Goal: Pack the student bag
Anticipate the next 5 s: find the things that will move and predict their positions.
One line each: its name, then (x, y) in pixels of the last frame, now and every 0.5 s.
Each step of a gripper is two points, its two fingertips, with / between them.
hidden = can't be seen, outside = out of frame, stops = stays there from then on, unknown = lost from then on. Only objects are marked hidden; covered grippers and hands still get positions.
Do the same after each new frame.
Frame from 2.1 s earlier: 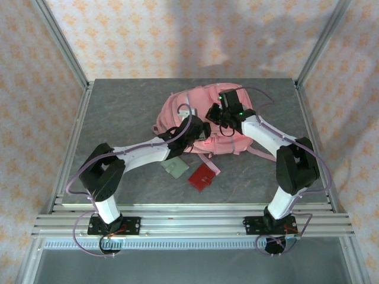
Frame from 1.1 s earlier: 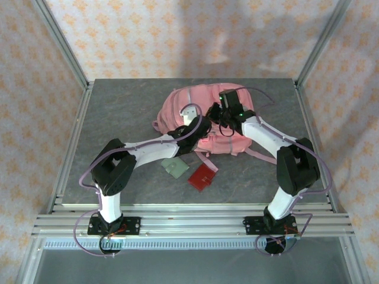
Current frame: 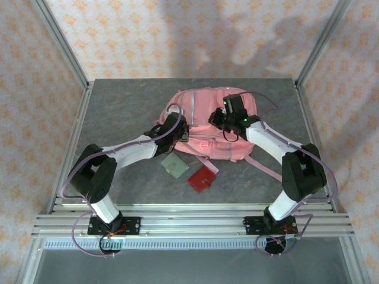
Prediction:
pink backpack: (210, 124) (214, 118) (216, 116) (216, 116) (217, 117) (217, 116) (217, 114) (216, 113) (216, 113) (215, 111) (213, 110)
robot's left gripper: (182, 128)/(182, 128) (202, 133)/(202, 133) (209, 137)/(209, 137) (206, 138)/(206, 138) (189, 133)/(189, 133) (215, 137)/(215, 137) (218, 140)/(218, 140) (208, 137)/(208, 137) (186, 131)/(186, 131) (204, 142)/(204, 142) (201, 138)/(207, 139)
robot's right gripper: (212, 119)/(212, 119) (220, 110)/(220, 110) (220, 119)/(228, 126) (217, 127)/(217, 127) (219, 127)/(219, 127) (232, 109)/(236, 113) (227, 126)/(232, 132) (229, 131)/(229, 131) (233, 125)/(233, 125) (236, 113)/(241, 120) (230, 121)/(235, 127)

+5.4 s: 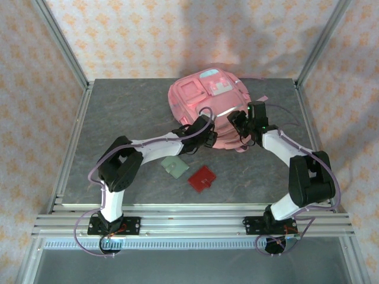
red wallet: (202, 178) (202, 178) (202, 178) (202, 178) (202, 178) (202, 178) (202, 178) (202, 178) (203, 173) (205, 165) (208, 157)
robot's left gripper: (205, 133)/(213, 135) (207, 137)/(207, 137) (206, 136)/(206, 136) (206, 134)/(206, 134) (197, 130)/(197, 130) (171, 125)/(181, 125) (189, 153)/(200, 156) (191, 171)/(201, 174) (198, 174)/(198, 174) (199, 162)/(199, 162) (202, 155)/(202, 155)
robot's right gripper: (230, 118)/(234, 124) (227, 117)/(232, 123) (222, 118)/(227, 124) (223, 123)/(227, 129) (224, 123)/(224, 123) (223, 116)/(228, 122) (222, 150)/(229, 154) (215, 178)/(221, 180) (213, 179)/(219, 181) (214, 161)/(221, 166) (211, 159)/(217, 164)

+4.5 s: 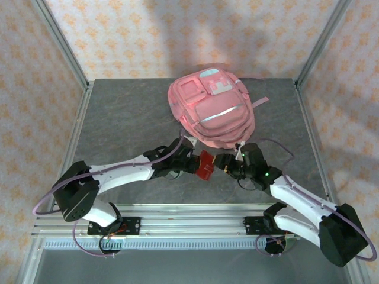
pink backpack: (212, 108) (212, 108) (212, 108) (212, 108) (212, 108) (211, 109) (211, 113) (213, 117) stops
red wallet: (204, 165) (208, 157) (214, 151) (238, 144) (253, 148) (249, 147) (239, 137) (229, 118) (223, 117) hidden hidden
robot's left gripper: (199, 162)/(199, 162) (201, 155)/(201, 155) (199, 152)/(207, 153) (201, 125)/(215, 129) (212, 117)/(224, 126) (216, 121)/(216, 121) (214, 108)/(214, 108) (219, 107)/(219, 107) (219, 108)/(219, 108) (219, 112)/(226, 114) (176, 134)/(190, 134)
robot's right gripper: (214, 161)/(221, 166) (211, 159)/(218, 164) (216, 154)/(217, 154) (245, 147)/(245, 147) (256, 151)/(256, 151) (253, 153)/(253, 153) (242, 140)/(242, 140) (230, 119)/(230, 119) (215, 113)/(217, 120) (237, 124)/(242, 132) (218, 139)/(226, 142)

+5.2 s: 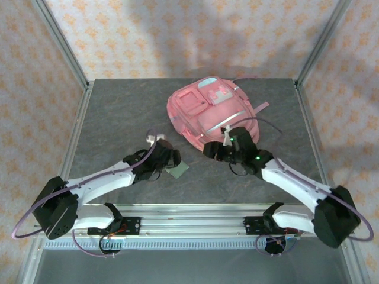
green wallet: (175, 166) (175, 166) (175, 165) (176, 164) (178, 158) (189, 147) (209, 141) (234, 137) (258, 133) (257, 136) (253, 136)
robot's left gripper: (162, 157)/(176, 154) (160, 169)/(172, 164) (164, 169)/(170, 165) (168, 165)/(169, 164) (170, 157)/(170, 157) (179, 142)/(179, 142) (193, 138)/(193, 138) (191, 127)/(201, 128) (216, 125)/(229, 131) (225, 129)/(228, 131) (225, 118)/(225, 118)
robot's right gripper: (204, 149)/(212, 150) (183, 157)/(190, 157) (183, 162)/(188, 162) (183, 164)/(187, 164) (183, 162)/(189, 162) (203, 137)/(212, 140) (204, 142)/(205, 142) (227, 130)/(227, 130) (261, 134)/(261, 134) (261, 137)/(261, 137) (259, 141)/(259, 141)

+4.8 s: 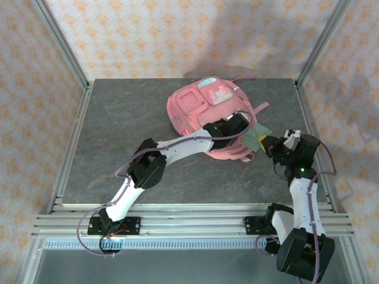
pink backpack: (214, 117) (214, 117) (214, 118) (214, 118) (215, 118) (215, 118) (213, 118) (205, 121) (199, 120) stops
green wallet: (256, 137) (248, 134) (239, 124) (232, 117) hidden hidden hidden hidden hidden hidden hidden
robot's left gripper: (226, 126)/(226, 126) (223, 108)/(223, 108) (226, 106)/(226, 106) (227, 107)/(227, 107) (227, 113)/(235, 115) (190, 119)/(202, 119) (204, 121)/(204, 121) (198, 127)/(198, 127) (194, 124)/(194, 124) stops
robot's right gripper: (260, 139)/(260, 139) (251, 135)/(251, 135) (243, 120)/(243, 120) (235, 111)/(236, 118) (252, 124)/(255, 129) (235, 142)/(240, 146) (233, 144)/(238, 148) (233, 133)/(235, 135) (231, 115)/(236, 118) (210, 137)/(217, 139) (207, 139)/(207, 139)

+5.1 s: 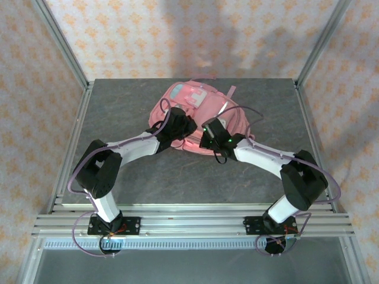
pink backpack: (198, 120) (200, 119) (203, 119) (203, 119) (203, 119) (203, 120) (206, 121) (212, 123) stops
robot's left gripper: (195, 124)/(195, 124) (196, 125)/(196, 125) (189, 118)/(189, 118) (172, 126)/(180, 123) (189, 140)/(193, 139) (192, 138)/(192, 138) (190, 133)/(190, 133) (166, 114)/(173, 111) (177, 142)/(186, 137) (186, 135)/(186, 135) (180, 131)/(180, 131)
robot's right gripper: (207, 139)/(207, 139) (226, 140)/(226, 140) (212, 144)/(212, 144) (199, 149)/(199, 149) (198, 148)/(198, 148) (208, 146)/(208, 146) (217, 143)/(217, 143) (195, 147)/(195, 147) (195, 148)/(195, 148) (195, 147)/(195, 147) (212, 149)/(212, 149)

